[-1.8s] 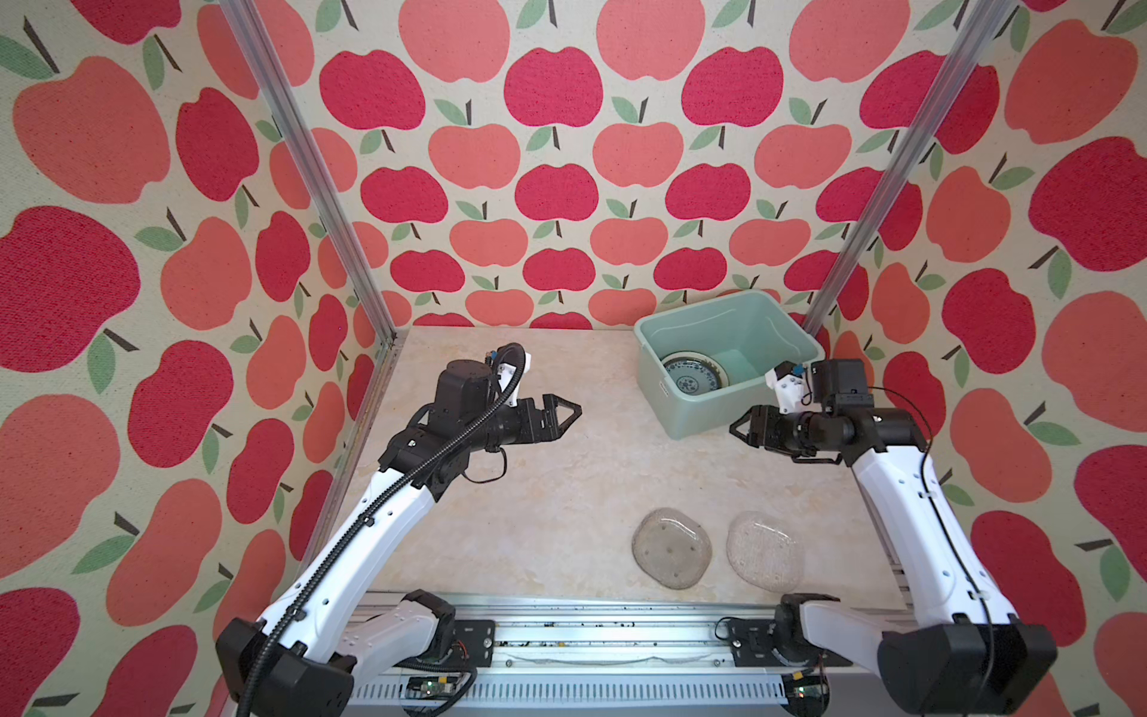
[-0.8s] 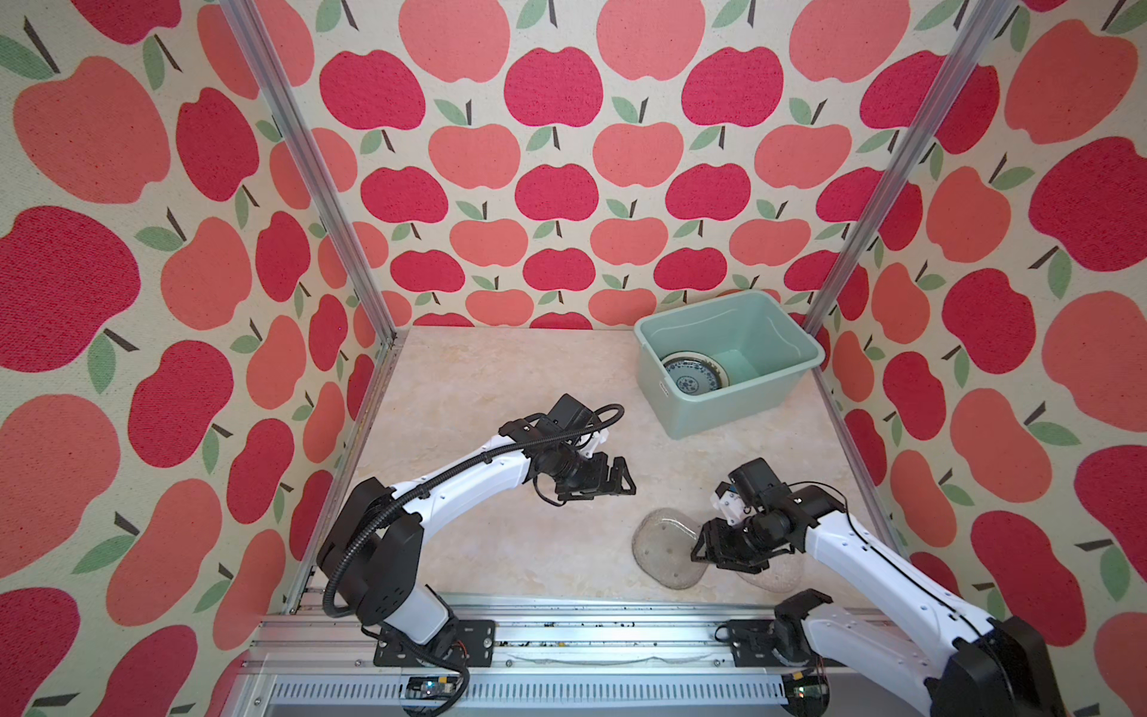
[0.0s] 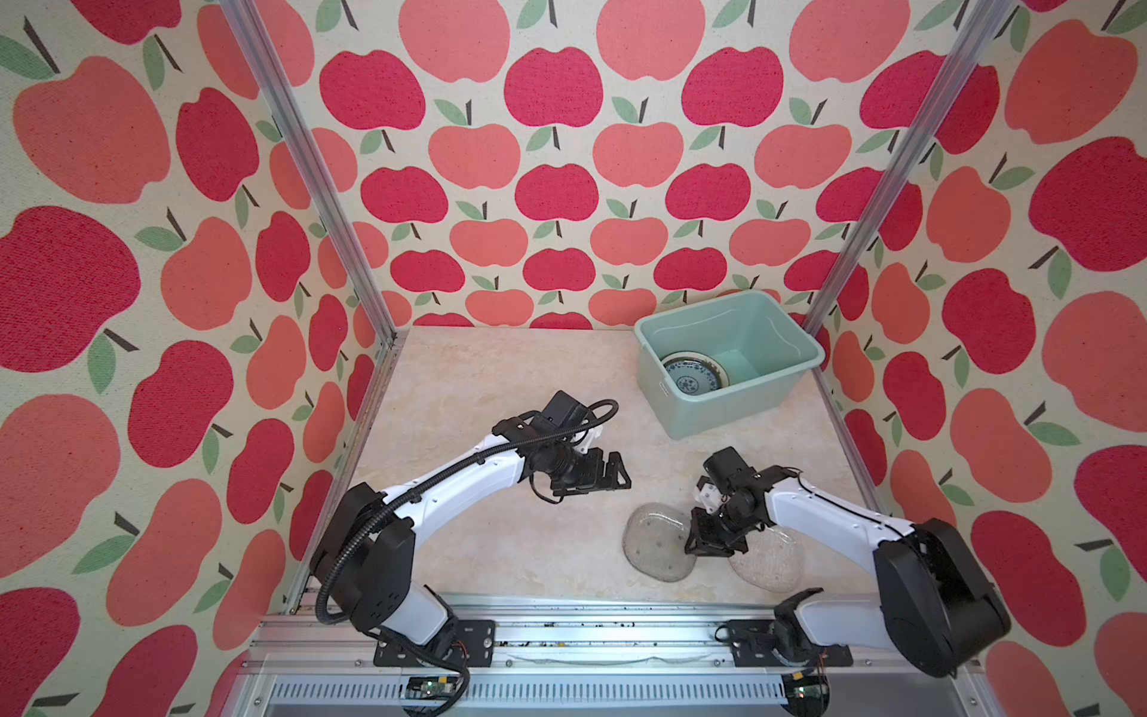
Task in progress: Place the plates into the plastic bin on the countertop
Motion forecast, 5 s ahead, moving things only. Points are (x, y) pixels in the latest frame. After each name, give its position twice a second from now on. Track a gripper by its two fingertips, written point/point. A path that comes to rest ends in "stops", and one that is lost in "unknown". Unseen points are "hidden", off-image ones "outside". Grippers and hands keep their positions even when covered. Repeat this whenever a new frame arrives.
smoky brown glass plate: (661, 541) (649, 518) (669, 425) (696, 352) (699, 348) (693, 363) (690, 371) stops
robot's left gripper: (590, 490)/(630, 485) (583, 490)/(624, 485) (556, 445)/(595, 436) (553, 417)/(591, 407) (566, 397)/(606, 387) (569, 401)/(608, 390) (570, 404)/(609, 392) (569, 404)/(609, 393) (567, 403)/(607, 391) (596, 415)/(640, 412) (615, 462)/(660, 463)
robot's right gripper: (686, 551)/(696, 554) (670, 520)/(672, 521) (694, 414)/(696, 414) (735, 340)/(736, 341) (727, 347)/(728, 347) (720, 359)/(721, 359) (713, 366)/(714, 366) (715, 366)/(720, 366) (719, 355)/(731, 356) (743, 339)/(764, 340) (756, 496)/(788, 502)

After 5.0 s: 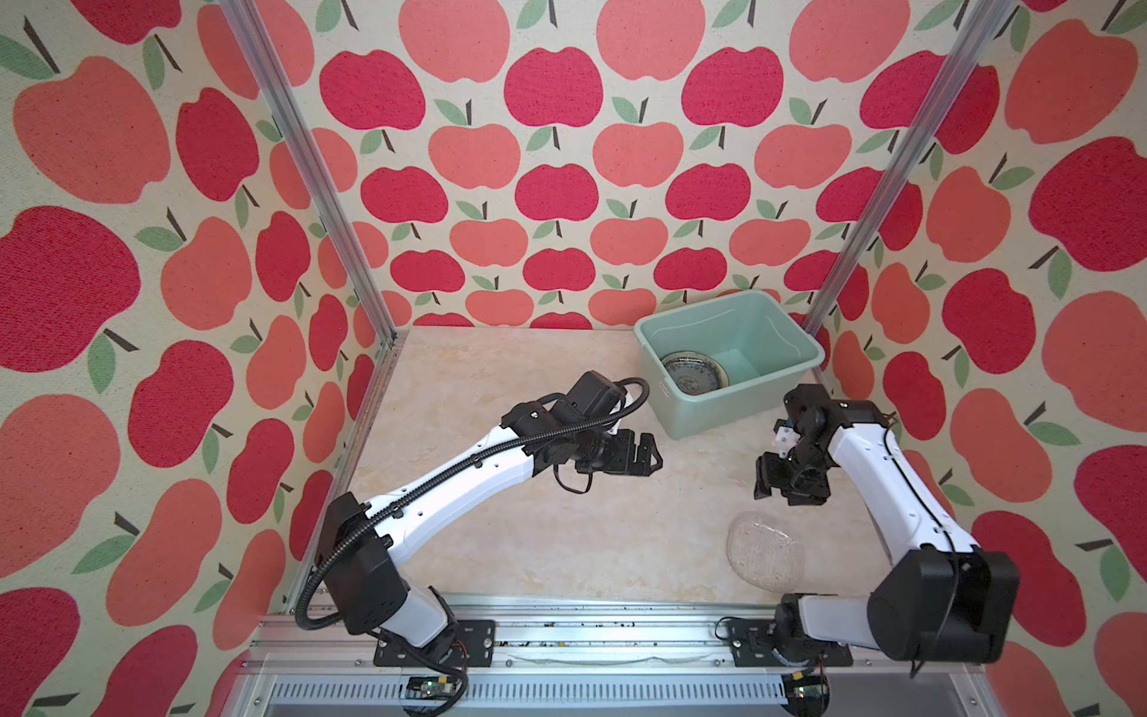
clear glass plate: (765, 552) (765, 552) (765, 551) (762, 545) (745, 521) (715, 518) (716, 518) (717, 518) (713, 515) (708, 505) (706, 472)
robot's left gripper: (615, 463)/(660, 463) (607, 466)/(652, 465) (589, 453)/(632, 447) (592, 455)/(634, 449) (592, 457)/(635, 450) (589, 457)/(632, 450) (600, 460)/(643, 454) (630, 481)/(671, 472) (633, 478)/(675, 468) (636, 471)/(678, 461) (609, 420)/(649, 405)
robot's right gripper: (756, 496)/(788, 503) (754, 512)/(803, 536) (747, 526)/(790, 558) (711, 509)/(743, 537) (689, 505)/(716, 524) (666, 484)/(691, 498) (699, 471)/(726, 487) (735, 507)/(760, 527) (733, 525)/(749, 539) (734, 525)/(736, 527) (737, 491)/(738, 492)

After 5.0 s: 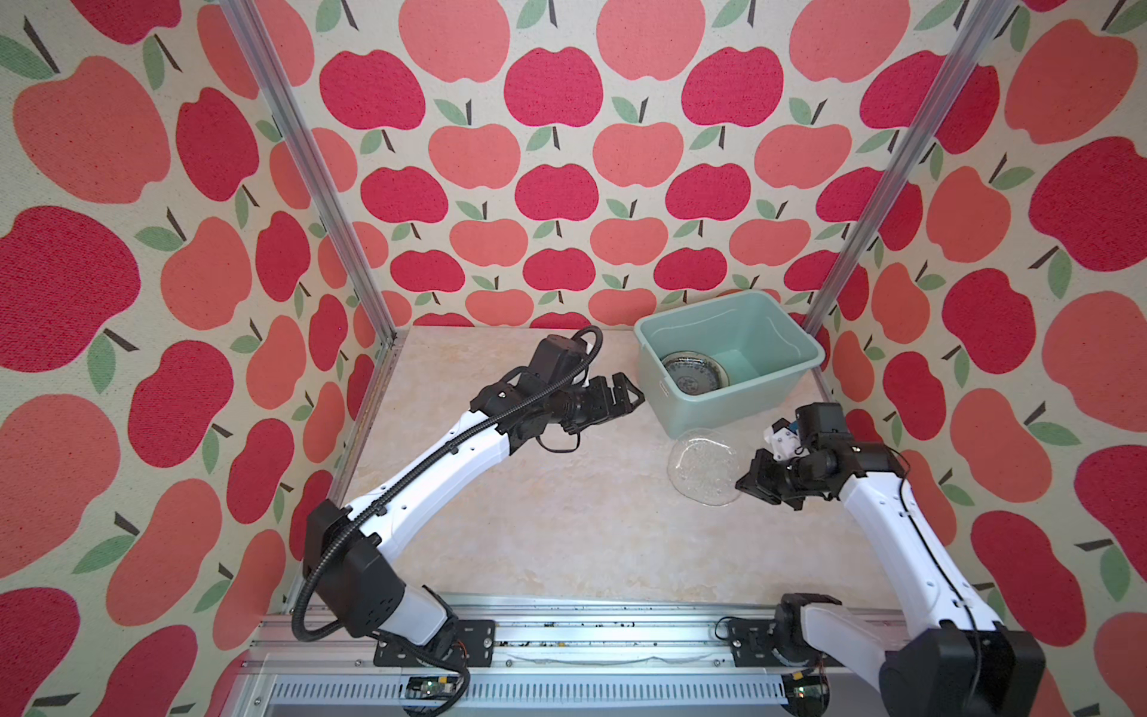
clear glass plate: (706, 470) (712, 361) (708, 320) (700, 345) (695, 364) (692, 373) stops
robot's left gripper: (603, 413)/(642, 397) (547, 378)/(583, 357) (556, 382)/(591, 360) (561, 377)/(597, 354) (561, 378)/(598, 356) (561, 379)/(597, 357) (533, 370)/(576, 352) (401, 415)/(452, 394) (396, 465)/(442, 444) (415, 449)/(458, 437) (416, 442)/(458, 433)
robot's right gripper: (737, 485)/(739, 486) (745, 331)/(747, 332) (734, 330)/(736, 330) (726, 351)/(727, 351) (719, 370)/(720, 370) (718, 371)/(723, 371) (717, 338)/(739, 338) (752, 378)/(789, 367) (755, 458)/(791, 456) (746, 443)/(778, 442) (731, 432)/(770, 430)

